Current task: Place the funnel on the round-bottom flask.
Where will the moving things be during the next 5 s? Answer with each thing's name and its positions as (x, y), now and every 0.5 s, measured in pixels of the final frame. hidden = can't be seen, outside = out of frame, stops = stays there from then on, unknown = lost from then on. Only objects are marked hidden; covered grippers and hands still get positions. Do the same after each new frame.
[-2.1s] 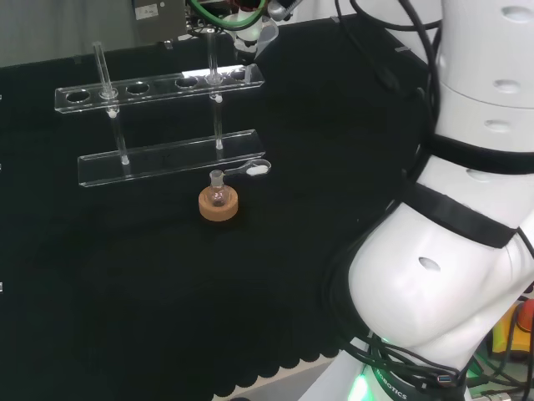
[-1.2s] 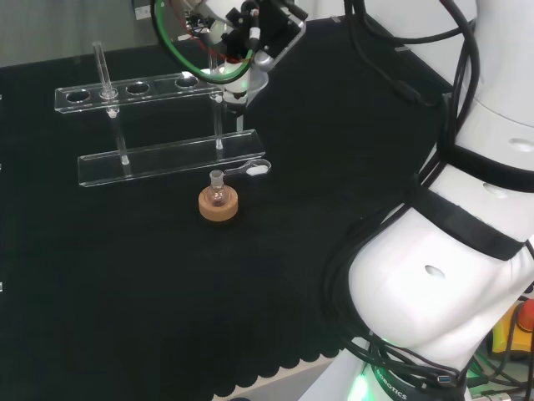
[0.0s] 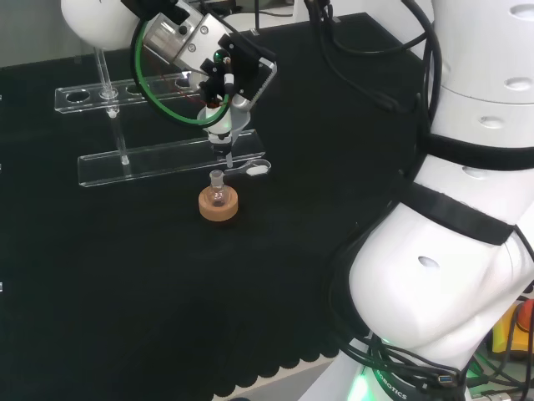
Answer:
translucent plastic funnel: (225, 124) (218, 127) (213, 130) (209, 132) stops
robot's hand: (221, 126) (214, 128) (209, 132) (205, 134) (202, 136) (204, 137) (205, 139) (206, 139) (206, 138) (210, 139) (210, 135)

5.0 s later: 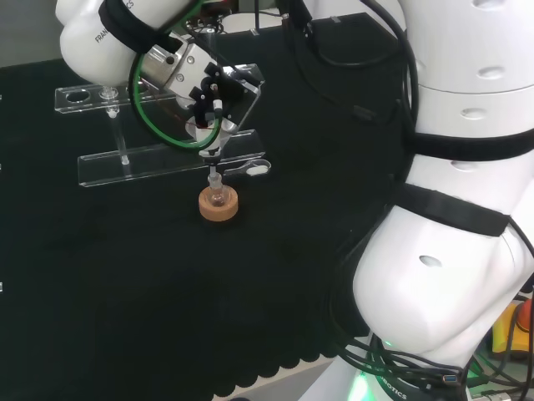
translucent plastic funnel: (211, 135) (212, 137) (213, 139) (214, 141) (214, 144) (214, 146) (213, 148) (213, 149) (212, 150) (210, 155) (209, 155)
robot's hand: (210, 135) (211, 138) (213, 138) (212, 142) (213, 141) (213, 144) (212, 148) (218, 143) (217, 143) (214, 144) (209, 138)

